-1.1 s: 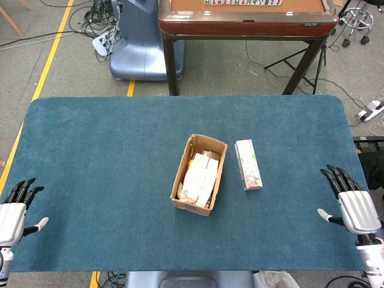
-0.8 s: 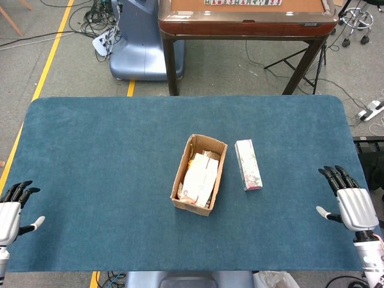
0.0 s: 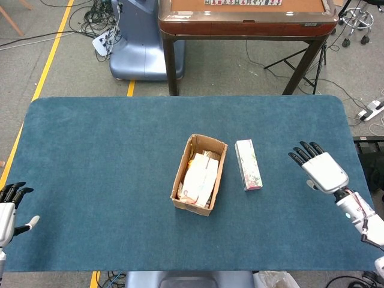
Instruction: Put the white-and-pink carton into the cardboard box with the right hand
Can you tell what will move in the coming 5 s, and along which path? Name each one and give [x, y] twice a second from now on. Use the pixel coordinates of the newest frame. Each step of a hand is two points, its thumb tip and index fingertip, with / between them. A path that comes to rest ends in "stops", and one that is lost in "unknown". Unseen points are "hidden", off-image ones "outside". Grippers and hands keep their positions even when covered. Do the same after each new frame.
white-and-pink floral carton: [248, 165] [248, 165] [248, 165] [249, 165] [250, 163] [251, 157] [243, 145] [224, 141] [211, 157] [210, 168] [209, 175]
left robot hand: [38, 217]/[33, 190] [37, 217]/[31, 190] [33, 217]/[27, 190] [32, 218]/[25, 190] stops
right robot hand: [308, 182]/[289, 154] [280, 178]/[260, 160] [260, 179]/[241, 167] [255, 181]/[234, 173] [255, 180]/[236, 174] [253, 176]/[236, 168] [247, 170]/[231, 154] [234, 168]/[219, 145] [219, 178]/[207, 154] [217, 181]/[203, 153] [236, 177]/[220, 142]

